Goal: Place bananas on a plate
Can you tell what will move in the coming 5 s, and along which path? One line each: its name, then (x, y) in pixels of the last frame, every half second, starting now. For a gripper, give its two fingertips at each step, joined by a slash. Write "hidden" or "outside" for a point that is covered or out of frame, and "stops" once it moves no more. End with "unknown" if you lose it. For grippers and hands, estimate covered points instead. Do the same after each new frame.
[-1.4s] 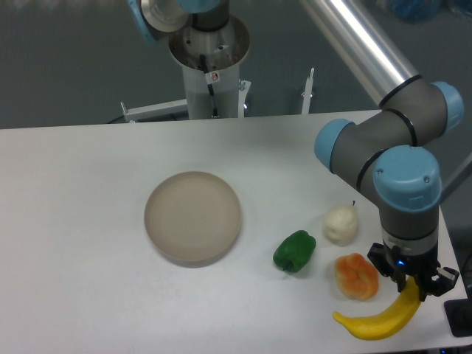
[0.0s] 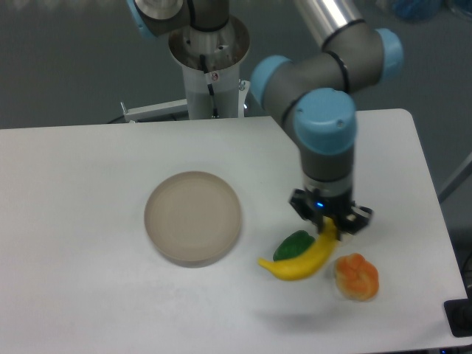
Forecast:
yellow banana: (304, 260) (244, 234) (203, 233) (192, 232) (192, 232) (191, 231) (193, 228) stops
gripper: (339, 235)/(324, 230) (269, 208)/(257, 203) (227, 211)/(215, 208) (216, 208)/(204, 205) (214, 204)/(203, 201) (216, 210)/(203, 206) (233, 212)/(196, 202) (295, 216)/(253, 209) (359, 225)/(313, 216) (387, 238)/(341, 224) (393, 251)/(347, 234)

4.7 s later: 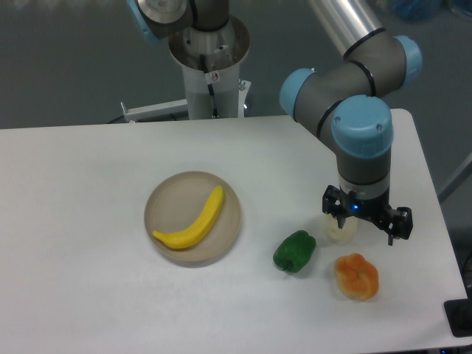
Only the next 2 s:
gripper: (389, 240)/(343, 224) (396, 257)/(349, 239) (404, 276)/(356, 257) (408, 287)/(359, 267) (408, 286)/(359, 267)

